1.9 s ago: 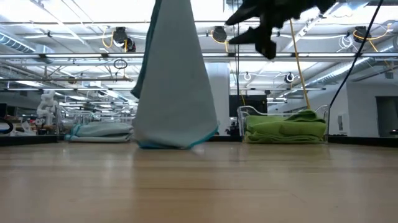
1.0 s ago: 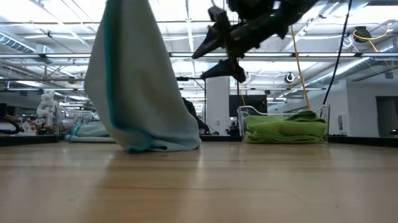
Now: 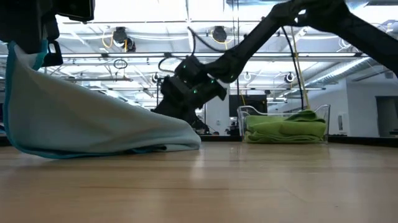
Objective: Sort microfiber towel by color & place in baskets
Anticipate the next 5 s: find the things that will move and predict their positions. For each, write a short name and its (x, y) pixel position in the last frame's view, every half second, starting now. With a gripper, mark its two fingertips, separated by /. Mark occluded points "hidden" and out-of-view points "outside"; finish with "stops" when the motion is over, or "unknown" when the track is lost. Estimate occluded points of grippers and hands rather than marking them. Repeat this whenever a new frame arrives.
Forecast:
light blue towel with teal trim: (84, 116) (83, 118) (82, 118) (98, 117) (118, 116) (137, 121) (152, 133) (155, 133) (156, 133) (156, 134) (165, 127)
robot's left gripper: (35, 57)/(35, 56) (33, 59)/(33, 59) (30, 61)/(29, 60) (30, 66)/(30, 65) (69, 69)/(69, 68) (108, 66)/(108, 65) (113, 92)/(113, 92) (121, 93)/(121, 92) (123, 94)/(123, 93) (123, 93)/(123, 93) (125, 86)/(125, 86)
robot's right gripper: (147, 116)/(150, 128) (148, 128)/(148, 138) (147, 137)/(144, 144) (143, 145)/(143, 145) (169, 83)/(169, 83) (212, 62)/(212, 62) (281, 121)/(281, 122) (310, 108)/(288, 122) (317, 123)/(286, 121) (304, 147)/(283, 141) (290, 133)/(289, 133)

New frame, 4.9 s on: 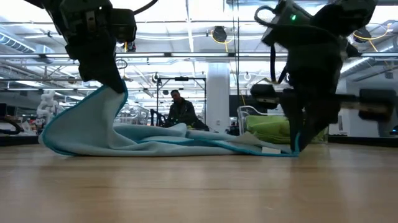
light blue towel with teal trim: (155, 134) (204, 97) (229, 65) (210, 86) (212, 96) (210, 97) (185, 88) (205, 89) (204, 89) (185, 96) (201, 89)
robot's left gripper: (124, 93)/(124, 92) (165, 13)/(165, 12) outside (153, 18)/(153, 18) (109, 45)/(108, 44) (138, 30)/(138, 30) (125, 11)/(125, 11) (86, 46)/(86, 46) (96, 48)/(96, 48) (103, 47)/(103, 46) (96, 30)/(96, 30)
robot's right gripper: (296, 151)/(294, 151) (275, 24)/(275, 24) outside (262, 10)/(262, 10) (306, 23)/(306, 23) (263, 28)/(263, 28) (260, 17)/(260, 17) (309, 22)/(309, 22) (258, 22)/(258, 22) (270, 20)/(270, 20) (283, 24)/(283, 25)

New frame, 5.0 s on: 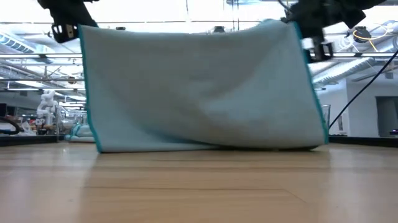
light blue towel with teal trim: (201, 89) (193, 75) (182, 73) (185, 84) (187, 84) (190, 89) (193, 95) (190, 112) (171, 152) (171, 152) (167, 153)
robot's left gripper: (96, 30)/(96, 30) (105, 12)/(105, 11) outside (115, 11)/(115, 11) (112, 14)/(112, 14) (75, 40)/(75, 40) (40, 71)/(40, 70) (26, 80)/(26, 79) (1, 87)/(1, 60) (95, 92)/(97, 66) (165, 144)/(167, 138)
robot's right gripper: (283, 24)/(283, 25) (248, 14)/(248, 15) (249, 0)/(249, 1) (255, 11)/(255, 11) (255, 7)/(255, 8) outside (288, 15)/(288, 16) (320, 23)/(322, 29) (305, 86)/(329, 111) (301, 128)/(330, 151) (275, 129)/(301, 153)

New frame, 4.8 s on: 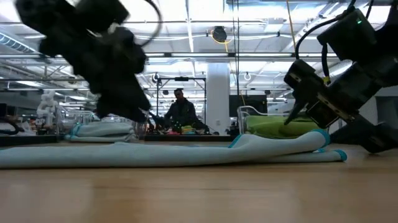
light blue towel with teal trim: (171, 152) (161, 153) (155, 153) (155, 153) (155, 154) (155, 154) (157, 154) (159, 155) stops
robot's left gripper: (145, 121)/(149, 109) (165, 166)/(166, 161) (166, 162)/(168, 158) (172, 122)/(173, 117) (208, 115)/(210, 111) (257, 135)/(261, 132) (257, 148)/(260, 144) (251, 118)/(254, 113) (170, 97)/(171, 92) (70, 121)/(70, 114) (120, 112)/(122, 106)
robot's right gripper: (287, 130)/(314, 154) (258, 129)/(276, 150) (245, 114)/(256, 133) (246, 108)/(258, 127) (262, 125)/(280, 143) (251, 130)/(270, 148) (232, 130)/(247, 148) (224, 114)/(235, 132) (248, 72)/(255, 96) (266, 73)/(264, 96) (253, 98)/(241, 120)

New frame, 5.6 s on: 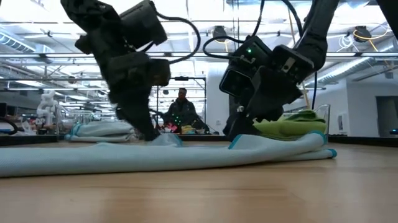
light blue towel with teal trim: (162, 155) (177, 143) (193, 130) (197, 128) (199, 129) (199, 129) (189, 131) (176, 134) (171, 135) stops
robot's left gripper: (154, 136)/(155, 133) (153, 152)/(154, 150) (175, 87)/(178, 82) (150, 90)/(152, 72) (133, 123)/(127, 107) (152, 140)/(147, 128) (150, 103)/(150, 102) (145, 107)/(145, 107) (144, 110)/(144, 110) stops
robot's right gripper: (248, 115)/(231, 141) (248, 137)/(245, 140) (238, 67)/(238, 67) (259, 63)/(259, 63) (266, 62)/(266, 62) (264, 63)/(264, 63) (263, 65)/(263, 66) (272, 76)/(264, 91) (321, 99)/(302, 115) (313, 112)/(296, 119) (310, 123)/(297, 126)

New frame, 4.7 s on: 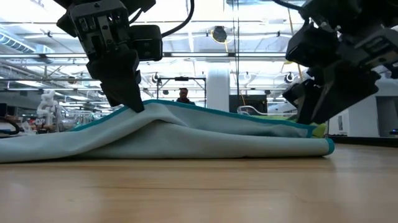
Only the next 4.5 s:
light blue towel with teal trim: (171, 136) (171, 136) (171, 136) (171, 143) (172, 144) (172, 144) (172, 144) (172, 144) (176, 141) (193, 133)
robot's left gripper: (142, 111)/(142, 111) (141, 111)/(141, 111) (141, 111)/(141, 111) (135, 100)/(138, 90) (53, 115)/(42, 106) (26, 149)/outside (39, 145)/(22, 138) (25, 151)/(10, 144) (26, 130)/(26, 130) (78, 107)/(76, 104)
robot's right gripper: (313, 123)/(299, 127) (306, 126)/(295, 128) (299, 135)/(295, 136) (312, 129)/(311, 129) (319, 132)/(319, 132) (320, 133)/(320, 133) (319, 133)/(319, 133) (319, 132)/(319, 132) (323, 123)/(323, 123) (337, 101)/(337, 101)

